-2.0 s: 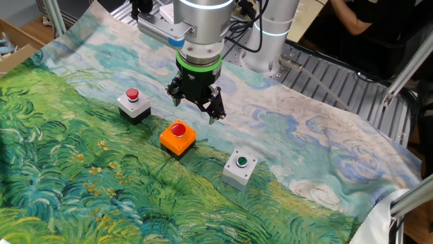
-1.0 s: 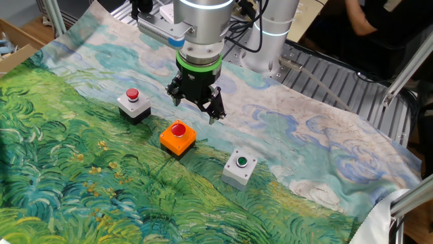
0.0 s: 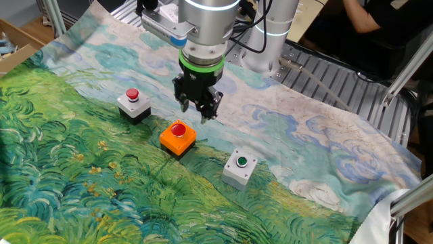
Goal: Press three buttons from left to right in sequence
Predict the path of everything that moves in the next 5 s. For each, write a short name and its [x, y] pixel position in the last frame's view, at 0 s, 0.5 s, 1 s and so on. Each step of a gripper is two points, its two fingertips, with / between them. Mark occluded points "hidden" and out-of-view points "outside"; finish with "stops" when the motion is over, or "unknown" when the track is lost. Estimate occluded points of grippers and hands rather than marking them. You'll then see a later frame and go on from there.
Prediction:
gripper: [205, 121]/[184, 108] [196, 117]/[193, 115] [195, 115]/[195, 115] [194, 115]/[194, 115] [192, 112]/[192, 112] [182, 109]/[182, 109] [179, 108]/[179, 108] [178, 103]/[178, 103] [167, 92]/[167, 92] stops

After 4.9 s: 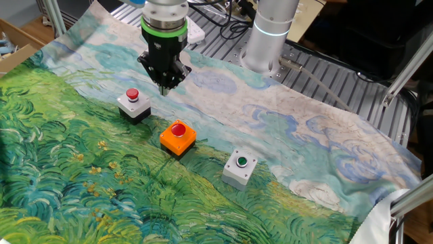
gripper: [164, 93]/[164, 93] [164, 93]/[164, 93] [164, 93]/[164, 93] [164, 93]/[164, 93] [164, 93]/[164, 93] [164, 93]/[164, 93] [164, 93]/[164, 93] [164, 93]/[164, 93] [164, 93]/[164, 93] [164, 92]/[164, 92] [149, 85]/[149, 85]

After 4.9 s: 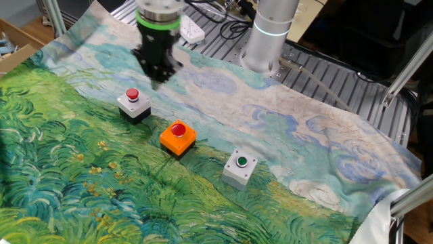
gripper: [155, 87]/[155, 87] [125, 78]/[125, 78] [134, 70]/[134, 70] [130, 69]/[130, 69] stops

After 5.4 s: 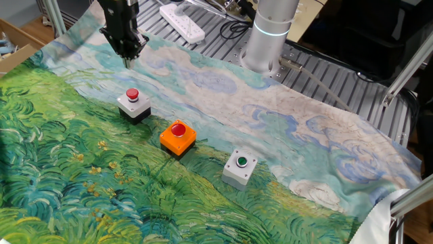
gripper: [130, 66]/[130, 66] [131, 66]/[131, 66] [130, 65]/[130, 65] [127, 69]/[127, 69] [130, 69]/[130, 69] [133, 77]/[133, 77] [133, 80]/[133, 80] [133, 80]/[133, 80] [134, 83]/[134, 83] [134, 90]/[134, 90] [136, 88]/[136, 88]

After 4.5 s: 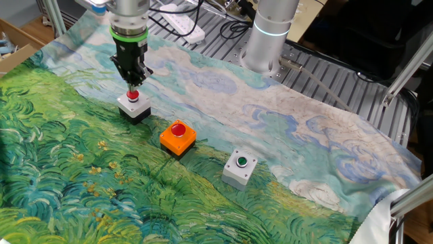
gripper: [134, 90]/[134, 90] [137, 89]/[137, 89] [138, 80]/[138, 80] [133, 69]/[133, 69] [133, 70]/[133, 70] [133, 73]/[133, 73] [133, 74]/[133, 74] [133, 76]/[133, 76] stops

